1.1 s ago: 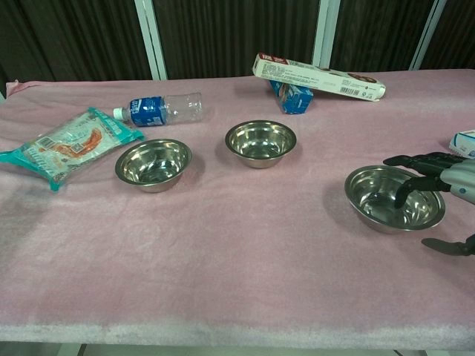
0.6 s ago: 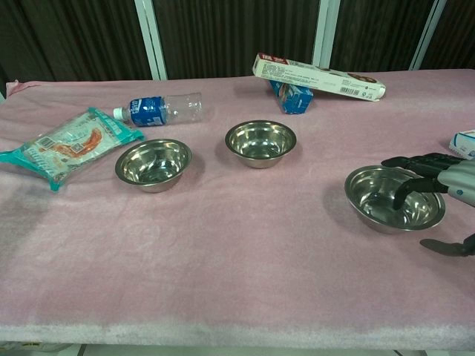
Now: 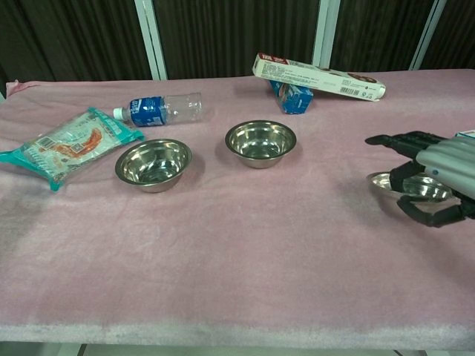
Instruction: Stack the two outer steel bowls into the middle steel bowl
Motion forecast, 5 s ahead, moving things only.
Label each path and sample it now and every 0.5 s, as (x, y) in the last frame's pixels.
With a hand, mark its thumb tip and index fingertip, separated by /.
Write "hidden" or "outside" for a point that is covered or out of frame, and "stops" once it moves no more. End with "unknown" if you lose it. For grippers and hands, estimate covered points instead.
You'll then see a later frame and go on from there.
steel bowl: (412, 191) (353, 124) (269, 104) (252, 140) (255, 143) stops
steel bowl: (154, 165) (154, 165) (154, 165) (154, 165) (154, 165) (154, 165) (154, 165) (161, 154) (201, 129) (245, 130) (254, 143)
right robot hand: (399, 200)/(398, 191) (336, 121)/(337, 115) (250, 102)/(251, 95) (237, 141)/(226, 121) outside outside outside outside outside outside outside
left robot hand: outside outside outside outside outside (69, 185)/(95, 118) (128, 197)/(148, 165) (145, 169)/(148, 163) (180, 135)/(183, 128) (225, 138)/(231, 126) (209, 153)/(222, 117)

